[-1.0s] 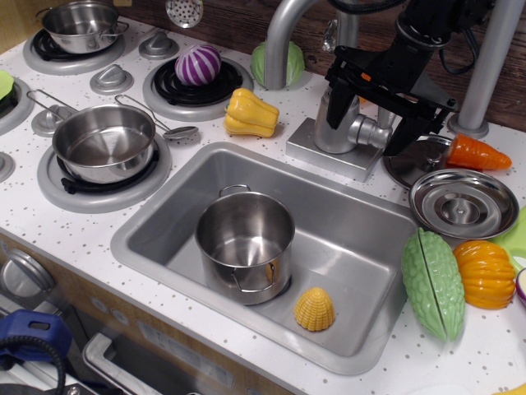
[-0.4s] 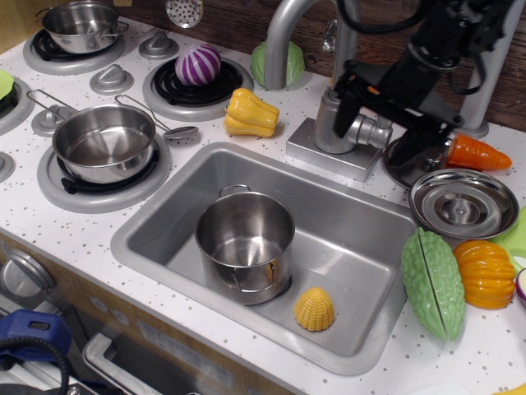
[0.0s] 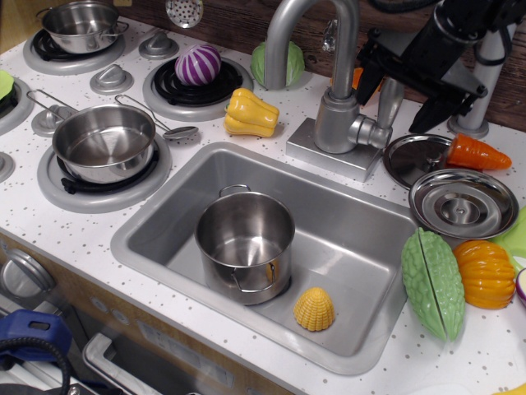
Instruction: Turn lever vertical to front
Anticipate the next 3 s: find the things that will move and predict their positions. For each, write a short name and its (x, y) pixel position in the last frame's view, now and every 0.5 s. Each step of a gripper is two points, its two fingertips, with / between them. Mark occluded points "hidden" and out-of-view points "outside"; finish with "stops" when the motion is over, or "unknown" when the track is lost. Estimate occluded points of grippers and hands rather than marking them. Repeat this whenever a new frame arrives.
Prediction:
silver faucet lever: (386, 113) (386, 113) (386, 113) (382, 121) (376, 133) (373, 145) (372, 151)
black robot gripper: (361, 105)/(413, 132) (368, 94)/(419, 123) (370, 89)/(405, 108) (369, 111)/(397, 123) (358, 138)/(387, 146) (353, 158)/(382, 166) (348, 173)/(379, 179)

